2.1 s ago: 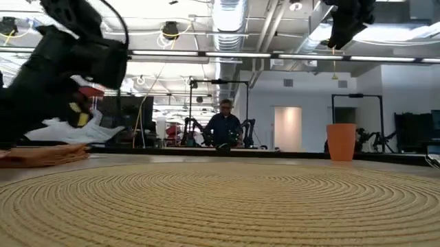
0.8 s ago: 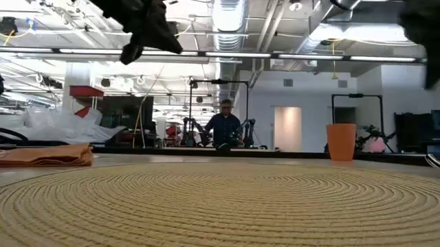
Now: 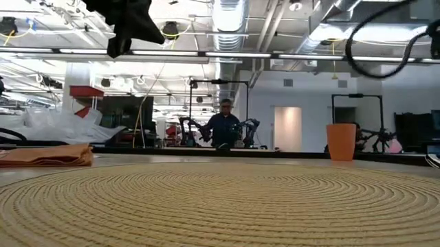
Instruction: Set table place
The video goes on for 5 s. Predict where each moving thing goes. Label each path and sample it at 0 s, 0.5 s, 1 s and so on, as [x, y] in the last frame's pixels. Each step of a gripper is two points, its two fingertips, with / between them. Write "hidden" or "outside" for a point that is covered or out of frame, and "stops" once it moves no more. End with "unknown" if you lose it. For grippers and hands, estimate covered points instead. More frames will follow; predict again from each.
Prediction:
fork with orange handle: hidden hidden hidden hidden [410, 118] [341, 123] [241, 132] [206, 146] [188, 156] stops
left gripper: [112, 58]/[163, 43] [112, 58]/[163, 43] [112, 58]/[163, 43] [112, 58]/[163, 44] [101, 59]/[152, 49] [67, 65]/[122, 59] [32, 72]/[93, 69] [36, 71]/[97, 68] [65, 73]/[120, 67] [132, 102]/[160, 101] [186, 127]/[190, 129]
right gripper: outside outside outside outside [423, 121]/[428, 119] [340, 122]/[344, 121] [221, 127]/[225, 126] [187, 140]/[192, 138] [192, 125]/[199, 123] [252, 54]/[259, 55] [308, 20]/[314, 25]

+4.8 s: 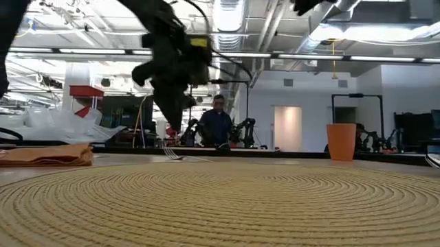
fork with orange handle: [188, 156] [188, 156] [188, 156] [188, 156] [183, 155] [160, 128] [124, 95] [92, 115] [61, 135] [53, 147] [52, 149]
left gripper: [173, 130]/[179, 132] [204, 123]/[207, 124] [195, 135]/[200, 137] [186, 149]/[192, 150] [178, 158]/[182, 159] [153, 132]/[156, 132] [111, 99]/[115, 99] [84, 116]/[89, 116] [57, 133]/[63, 133] [48, 145]/[56, 146] [77, 124]/[91, 122]
right gripper: [294, 11]/[300, 16] [328, 34]/[333, 38] [333, 24]/[339, 30] [336, 13]/[342, 20] [329, 5]/[336, 12] [328, 2]/[333, 9] [327, 1]/[332, 7] outside outside outside outside

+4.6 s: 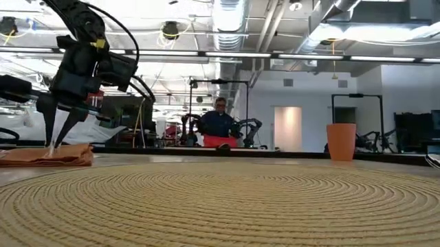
knife with orange handle: hidden hidden hidden hidden hidden hidden hidden hidden hidden [434, 168] [413, 167]
left gripper: [47, 147]/[55, 148] [84, 118]/[100, 115] [121, 90]/[144, 82] [158, 61]/[189, 49] [159, 61]/[189, 49] [159, 60]/[190, 49] [160, 60]/[190, 49] [161, 59]/[190, 49] [162, 59]/[191, 50] [162, 60]/[191, 54] [160, 62]/[190, 59]

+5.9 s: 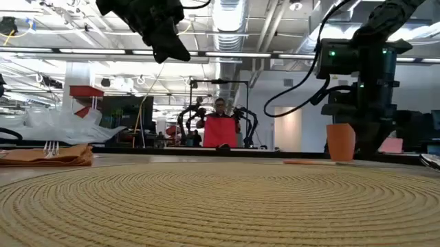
knife with orange handle: [320, 163] [318, 163] [316, 163] [315, 163] [316, 163] [316, 163] [317, 163] [321, 163] [334, 165] [354, 167] [372, 171]
left gripper: [159, 63]/[189, 60] [157, 64]/[188, 61] [154, 67]/[183, 65] [149, 74]/[179, 73] [181, 93]/[197, 84] [180, 150]/[207, 143] [181, 162]/[210, 157] [182, 161]/[211, 158] [184, 161]/[212, 159] [185, 161]/[214, 163] [184, 161]/[214, 164]
right gripper: [362, 155]/[368, 156] [329, 163]/[333, 163] [319, 146]/[327, 152] [309, 161]/[314, 161] [304, 142]/[308, 143] [316, 128]/[320, 128] [321, 147]/[328, 147] [315, 162]/[325, 162] [306, 162]/[312, 162] [307, 162]/[314, 162] [354, 164]/[360, 164]

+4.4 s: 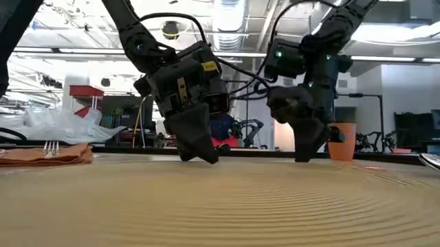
knife with orange handle: [351, 167] [369, 171] [379, 173] [375, 174] [375, 174] [375, 174] [375, 174] [375, 175] [382, 172] stops
round woven placemat: [219, 204] [216, 204] [214, 204] [212, 204] [211, 204] [211, 204] [211, 204] [210, 204] [217, 204] stops
right gripper: [298, 162]/[305, 162] [345, 164]/[351, 164] [368, 167]/[374, 169] [368, 171]/[375, 173] [305, 140]/[310, 141] [397, 145]/[406, 144] [363, 134]/[376, 150] [364, 172]/[371, 176] [384, 176]/[390, 177] [370, 172]/[377, 174] [388, 152]/[395, 154]

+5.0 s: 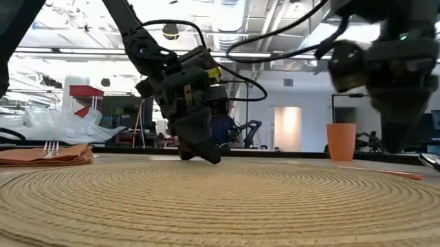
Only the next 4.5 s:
knife with orange handle: [382, 172] [382, 172] [382, 172] [385, 173] [393, 174] [393, 174] [393, 174] [393, 174] [393, 174] [399, 174]
left gripper: [185, 160]/[217, 164] [185, 160]/[217, 164] [185, 160]/[217, 164] [185, 160]/[217, 164] [184, 160]/[217, 163] [184, 160]/[218, 163] [192, 150]/[236, 142] [209, 138]/[260, 121] [217, 146]/[262, 136] [242, 144]/[286, 137]
right gripper: [388, 152]/[395, 154] [406, 161]/[413, 162] [409, 163]/[416, 165] [419, 174]/[426, 176] [430, 175]/[438, 180] [431, 175]/[439, 180] [431, 175]/[439, 180] [431, 175]/[439, 180] [431, 175]/[439, 180] [435, 173]/[439, 177]

